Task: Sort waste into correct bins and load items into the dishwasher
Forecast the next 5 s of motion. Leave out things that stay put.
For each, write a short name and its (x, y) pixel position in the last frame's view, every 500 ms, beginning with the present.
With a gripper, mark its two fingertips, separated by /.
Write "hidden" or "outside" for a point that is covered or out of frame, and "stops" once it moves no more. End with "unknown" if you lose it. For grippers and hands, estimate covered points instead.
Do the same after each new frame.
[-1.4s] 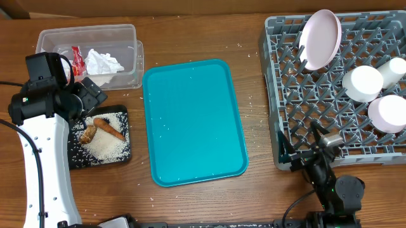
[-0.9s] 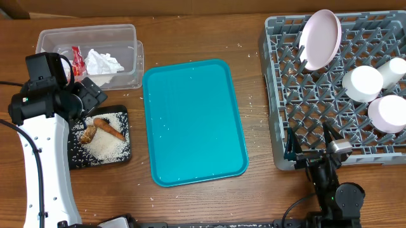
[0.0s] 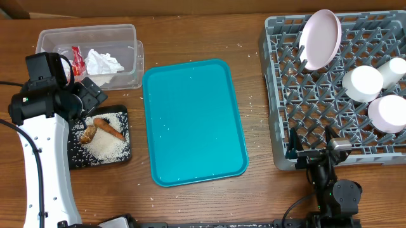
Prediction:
robot's left gripper: (72, 121)/(98, 96) (72, 121)/(98, 96) (77, 135)/(103, 109) (98, 127)/(125, 109) (108, 130)/(136, 122) (107, 134)/(137, 129) (104, 136)/(137, 132) stops

